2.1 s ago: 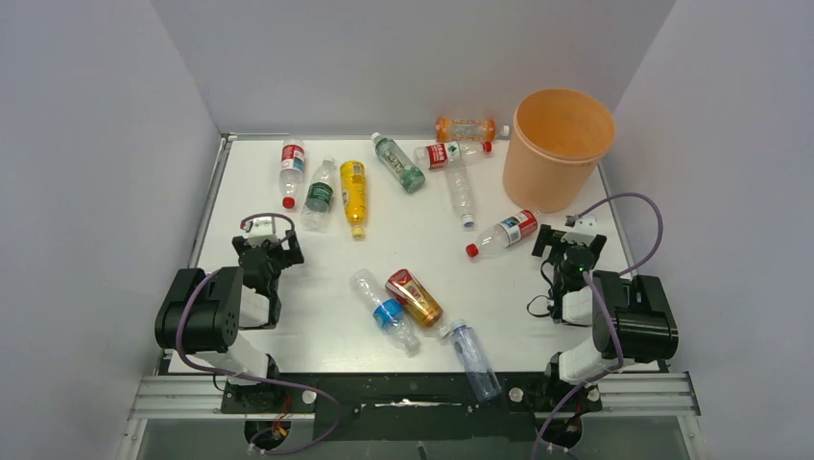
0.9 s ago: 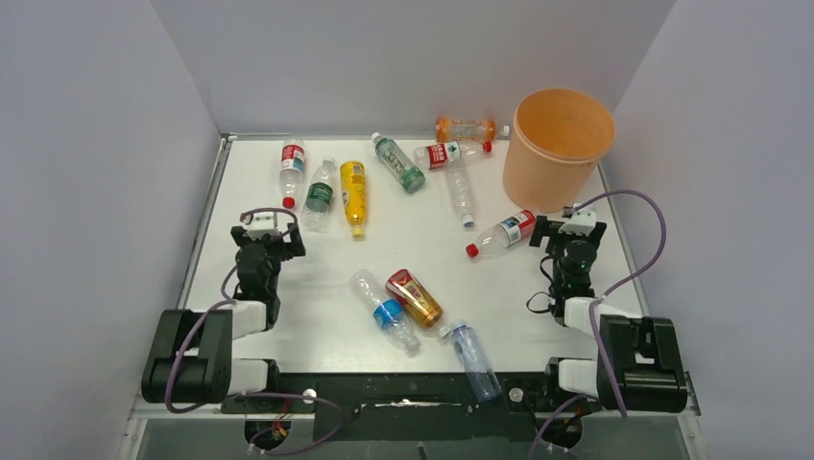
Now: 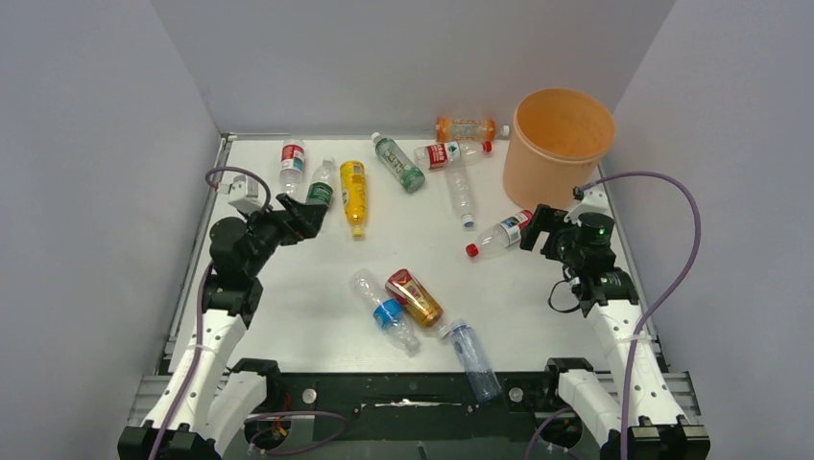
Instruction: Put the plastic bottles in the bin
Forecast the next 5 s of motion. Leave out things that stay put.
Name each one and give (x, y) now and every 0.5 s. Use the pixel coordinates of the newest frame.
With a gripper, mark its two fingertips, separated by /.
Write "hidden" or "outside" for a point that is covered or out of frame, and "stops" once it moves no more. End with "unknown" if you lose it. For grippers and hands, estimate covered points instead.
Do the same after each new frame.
clear bottle with red cap and red-white label: (504, 234) (504, 234) (504, 234) (504, 234) (505, 236) (511, 245) (520, 250) (535, 211) (555, 143) (582, 91) (576, 103)
robot's left gripper: (297, 210)/(325, 204) (337, 234)/(342, 229) (325, 235)/(344, 227) (332, 245)/(354, 240) (341, 250)/(364, 245) (346, 251)/(368, 246) (353, 255)/(376, 249) (361, 249)/(386, 243) (369, 247)/(393, 242) stops
robot's right gripper: (523, 230)/(561, 237) (518, 237)/(552, 250) (508, 233)/(536, 254) (499, 228)/(523, 252) (497, 223)/(521, 247) (503, 237)/(520, 254) (511, 239)/(529, 252) (510, 243)/(531, 252) (518, 158)/(545, 165) (566, 78)/(593, 89) (569, 80)/(602, 96)

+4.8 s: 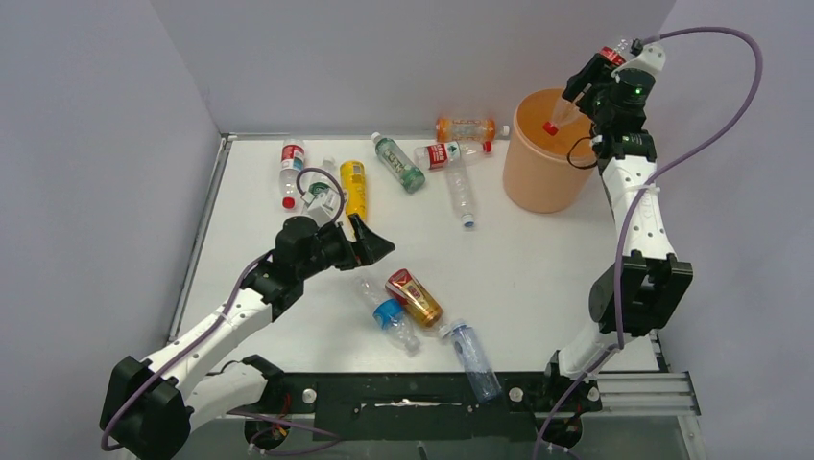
clear bottle with red cap and red-white label: (589, 86) (551, 136) (556, 144) stops
robot's left gripper: (369, 249)/(393, 245) (367, 248)/(393, 244) (353, 231)/(382, 231) (352, 248)/(379, 247) (354, 259)/(381, 255) (355, 264)/(383, 260) (340, 263)/(371, 259) (339, 266)/(370, 260) (344, 269)/(375, 263) stops
robot's right gripper: (573, 81)/(599, 93) (561, 92)/(595, 109) (543, 168)/(580, 176) (505, 261)/(533, 265) (495, 269)/(519, 274) (471, 258)/(498, 263) (450, 234)/(482, 234) (451, 248)/(484, 241) (446, 284)/(478, 277) (434, 272)/(466, 262) (412, 299)/(442, 279)

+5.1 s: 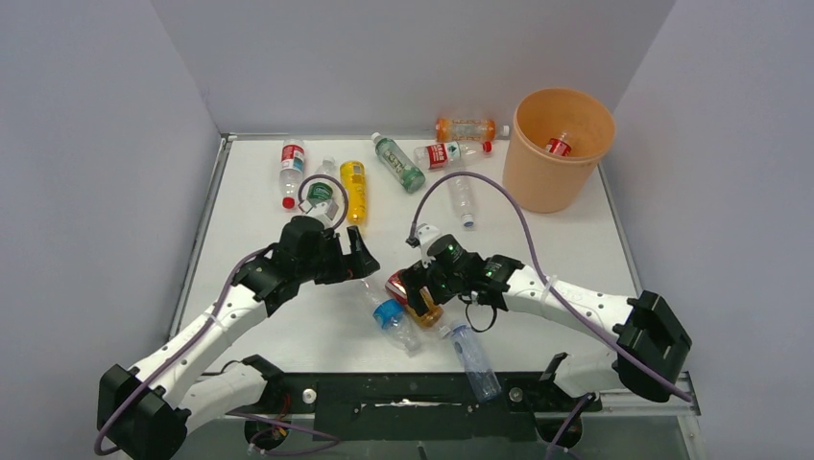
gold bottle with red label: (417, 300) (416, 301) (415, 302) (415, 299) (419, 279) (436, 243) (460, 194) (512, 122) (562, 90) (554, 114) hidden
clear bottle with blue label: (385, 311) (376, 318) (366, 324) stops
robot's left gripper: (347, 270)/(378, 265) (347, 271)/(377, 265) (345, 276)/(375, 270) (342, 285)/(372, 278) (340, 286)/(371, 279) (340, 290)/(370, 282) (341, 291)/(371, 283) (343, 293)/(373, 285) (343, 293)/(373, 286) (342, 287)/(373, 281) (343, 285)/(374, 280)
robot's right gripper: (410, 302)/(440, 280) (406, 318)/(433, 293) (407, 320)/(431, 298) (408, 313)/(427, 296) (410, 297)/(431, 281) (428, 258)/(451, 245) (452, 205)/(477, 195) (497, 132)/(525, 129) (545, 98)/(573, 101) (546, 99)/(578, 106) (532, 104)/(571, 110)

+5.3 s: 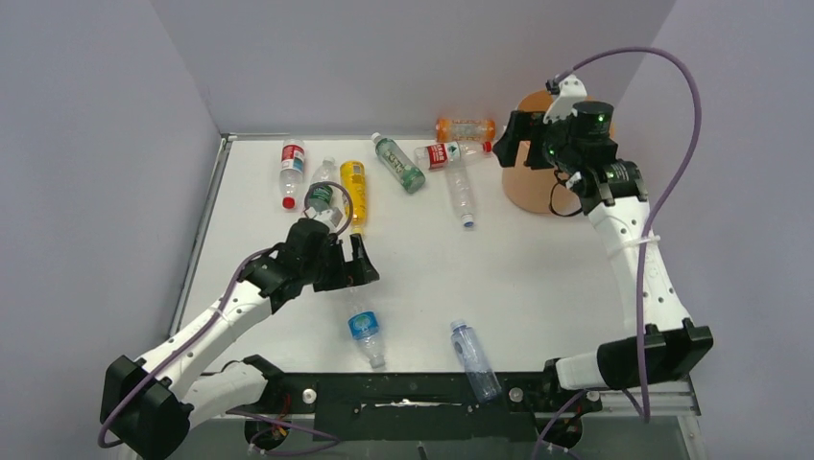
pale blue-tinted bottle with white cap: (474, 361) (474, 361) (474, 361) (474, 361) (471, 367) (467, 363) (463, 343) (459, 324) (465, 285) (494, 216) (535, 152)
robot's right gripper: (496, 147)/(535, 144) (485, 242)/(521, 242) (466, 285)/(499, 284) (445, 332)/(479, 326) (444, 359)/(480, 350) (451, 361)/(476, 354) (439, 345)/(461, 338) (433, 318)/(455, 311) (441, 292)/(463, 286) (478, 198)/(503, 198) (525, 128)/(548, 133)

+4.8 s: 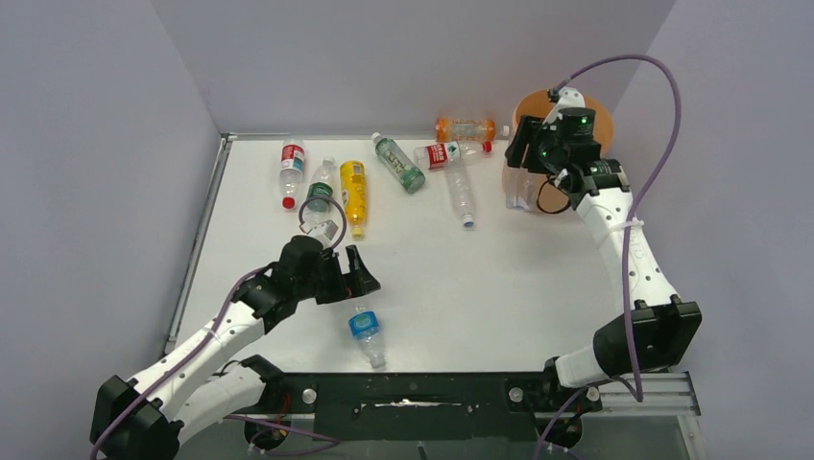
pale blue-tinted bottle with white cap: (523, 164) (553, 134) (583, 104) (581, 124) (577, 149) hidden (579, 149) stops
clear bottle with blue label: (364, 324) (364, 324) (364, 324) (364, 324) (364, 324) (367, 324) (378, 318) (396, 305) (411, 301) stops
robot's left gripper: (350, 291)/(379, 285) (351, 294)/(380, 287) (352, 289)/(381, 283) (348, 295)/(378, 286) (343, 305)/(374, 296) (347, 313)/(374, 306) (361, 308)/(373, 305) (386, 288)/(395, 286) (404, 287)/(411, 288) (406, 288)/(413, 289) (401, 287)/(418, 289)
robot's right gripper: (509, 153)/(532, 156) (540, 102)/(563, 108) (591, 74)/(611, 84) (570, 87)/(597, 103) (520, 106)/(552, 114) (449, 195)/(480, 190) (443, 235)/(473, 231) (420, 243)/(442, 241) (405, 248)/(426, 246) (400, 256)/(419, 253) (402, 256)/(416, 254)

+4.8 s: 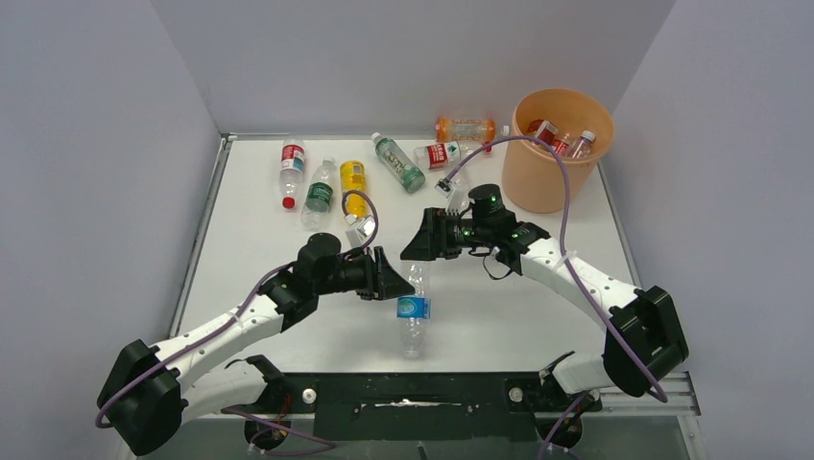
clear bottle with blue label: (413, 302) (412, 303) (417, 307) (453, 248) (498, 167) (536, 135) (576, 112) (573, 140) hidden hidden (572, 146)
robot's left gripper: (405, 288)/(414, 288) (398, 286)/(416, 287) (395, 274)/(415, 278) (393, 275)/(414, 278) (382, 278)/(402, 282) (377, 292)/(398, 294) (378, 293)/(398, 295) (378, 296)/(400, 297) (387, 288)/(412, 284) (402, 262)/(428, 260) (397, 254)/(424, 252)
robot's right gripper: (402, 256)/(416, 254) (403, 255)/(417, 253) (410, 261)/(424, 259) (453, 212)/(468, 213) (519, 122)/(540, 126) (570, 75)/(594, 84) (621, 70)/(645, 85) (596, 72)/(630, 92) (531, 114)/(569, 122) (490, 178)/(523, 181) (456, 213)/(484, 211)

